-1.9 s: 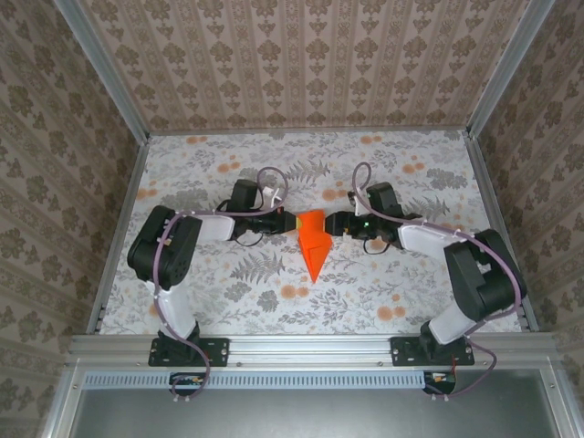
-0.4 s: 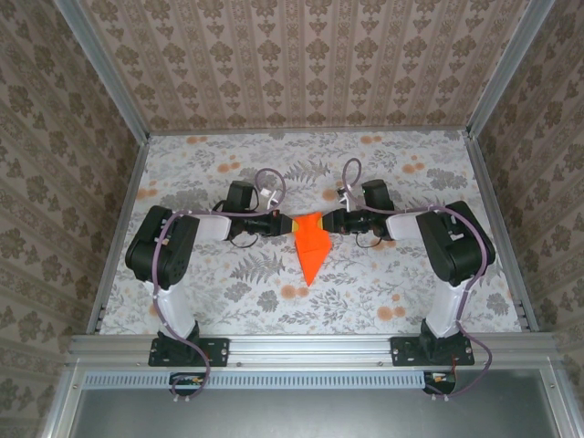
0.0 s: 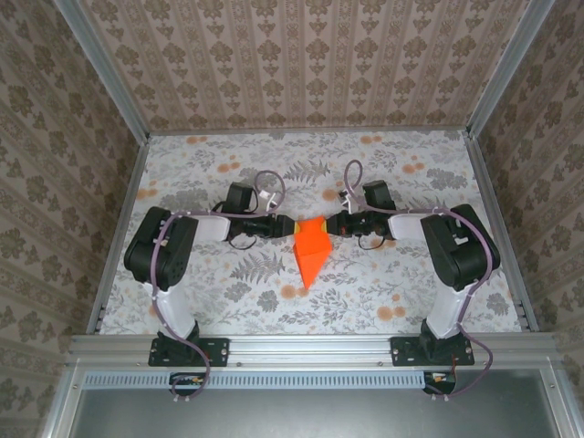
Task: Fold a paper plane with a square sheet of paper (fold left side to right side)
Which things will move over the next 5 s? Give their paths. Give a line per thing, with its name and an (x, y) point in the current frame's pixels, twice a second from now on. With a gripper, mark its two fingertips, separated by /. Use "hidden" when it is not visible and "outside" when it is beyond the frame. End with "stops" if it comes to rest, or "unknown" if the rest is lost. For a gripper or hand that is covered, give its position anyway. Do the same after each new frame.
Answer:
robot's left gripper: (292, 231)/(298, 230) (260, 209)/(279, 213) (273, 243)/(295, 256) (295, 255)/(317, 270) (298, 261)/(318, 274) (301, 263)/(316, 272) (305, 264)/(314, 270) (309, 267)/(311, 268) (308, 264)/(308, 264) (313, 256)/(313, 256) (314, 251)/(314, 251)
robot's right gripper: (322, 228)/(322, 228) (320, 231)/(320, 231) (318, 225)/(318, 225) (318, 226)/(318, 226) (317, 228)/(317, 228) (317, 229)/(317, 229) (317, 230)/(317, 230) (317, 230)/(317, 230) (321, 214)/(332, 219) (333, 231)/(347, 235) (327, 234)/(340, 237)

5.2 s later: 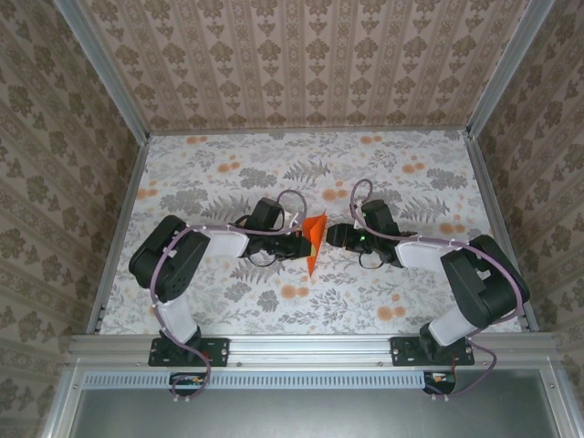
robot's left gripper: (313, 253)/(313, 253) (313, 255)/(314, 255) (313, 254)/(313, 254) (312, 254)/(313, 253) (304, 246)/(310, 243) (302, 240)/(309, 237) (305, 239)/(309, 237) (308, 235)/(308, 235) stops
robot's right gripper: (327, 236)/(339, 239) (321, 237)/(332, 241) (317, 235)/(326, 239) (315, 234)/(321, 237) (315, 234)/(321, 237) (315, 234)/(321, 238) (315, 234)/(321, 238) (315, 233)/(323, 237) (311, 217)/(327, 227) (309, 216)/(325, 228) (306, 218)/(322, 230)

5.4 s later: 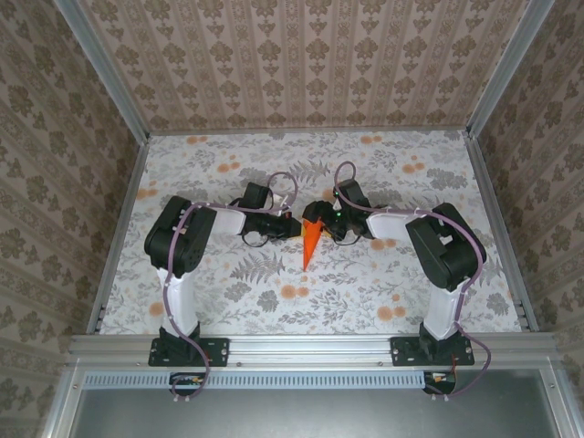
robot's left gripper: (304, 234)/(304, 234) (305, 232)/(305, 232) (304, 234)/(305, 234) (305, 233)/(306, 233) (305, 234)/(306, 234) (305, 234)/(306, 234) (305, 234)/(306, 234) (305, 234)/(305, 234) (304, 233)/(307, 232) (307, 241)/(311, 240) (317, 252)/(321, 251)
robot's right gripper: (304, 217)/(320, 229) (305, 219)/(321, 231) (304, 220)/(321, 231) (304, 219)/(321, 231) (304, 216)/(322, 227) (314, 220)/(318, 222) (317, 225)/(318, 225) (319, 228)/(319, 228) stops

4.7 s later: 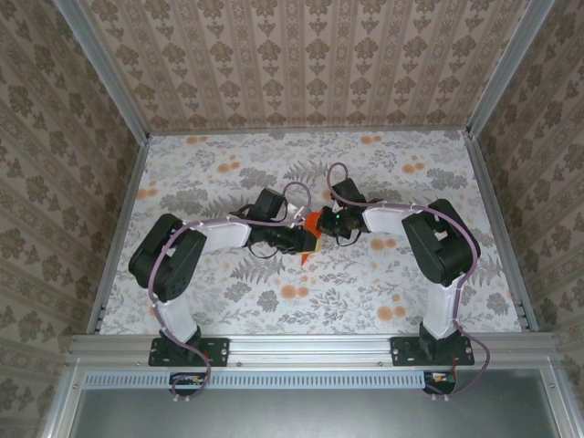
orange paper: (311, 234) (312, 235) (311, 234) (311, 234) (310, 234) (314, 229) (319, 225) stops
robot's left gripper: (314, 250)/(319, 249) (315, 252)/(320, 251) (311, 254)/(316, 253) (309, 254)/(315, 253) (301, 243)/(310, 242) (306, 249)/(310, 248) (310, 242)/(311, 242) (316, 238)/(316, 238) (317, 248)/(317, 247) (320, 243)/(320, 243) (320, 242)/(320, 242)
robot's right gripper: (319, 230)/(319, 230) (319, 230)/(319, 230) (319, 230)/(319, 230) (318, 229)/(318, 229) (318, 229)/(318, 229) (318, 229)/(318, 229) (329, 223)/(338, 227) (334, 230)/(335, 231) (342, 223)/(348, 227) (334, 227)/(334, 227) (329, 226)/(329, 226)

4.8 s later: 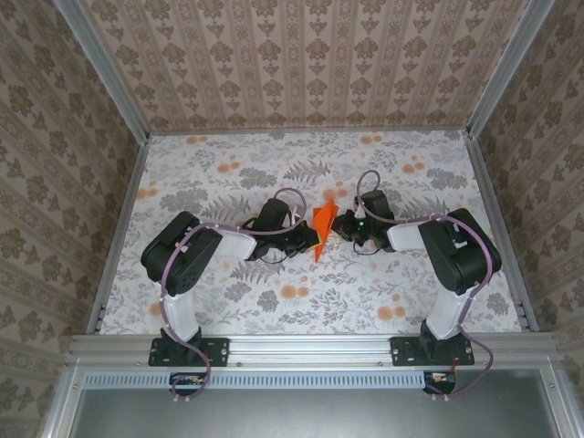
robot's left gripper: (320, 242)/(320, 242) (320, 242)/(320, 242) (317, 243)/(321, 240) (309, 231)/(319, 225) (317, 227)/(328, 225) (317, 225)/(318, 225) (318, 227)/(318, 227) (314, 230)/(315, 230) (313, 230)/(313, 230) (317, 231)/(317, 231) (325, 232)/(326, 232)
robot's right gripper: (331, 227)/(331, 227) (328, 227)/(328, 227) (326, 228)/(326, 228) (326, 228)/(326, 228) (326, 228)/(326, 228) (326, 228)/(326, 228) (326, 228)/(326, 228) (326, 229)/(326, 229) (324, 228)/(326, 229) (332, 221)/(340, 225) (334, 221)/(345, 228)

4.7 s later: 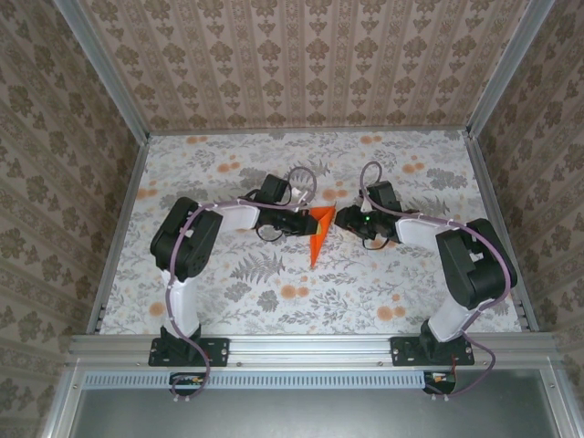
robot's right gripper: (335, 222)/(345, 227) (334, 218)/(344, 225) (333, 219)/(341, 225) (327, 220)/(335, 226) (327, 224)/(334, 229) (327, 224)/(334, 229) (327, 224)/(334, 229) (327, 224)/(334, 229) (327, 217)/(337, 224) (327, 215)/(335, 220) (323, 204)/(330, 209)

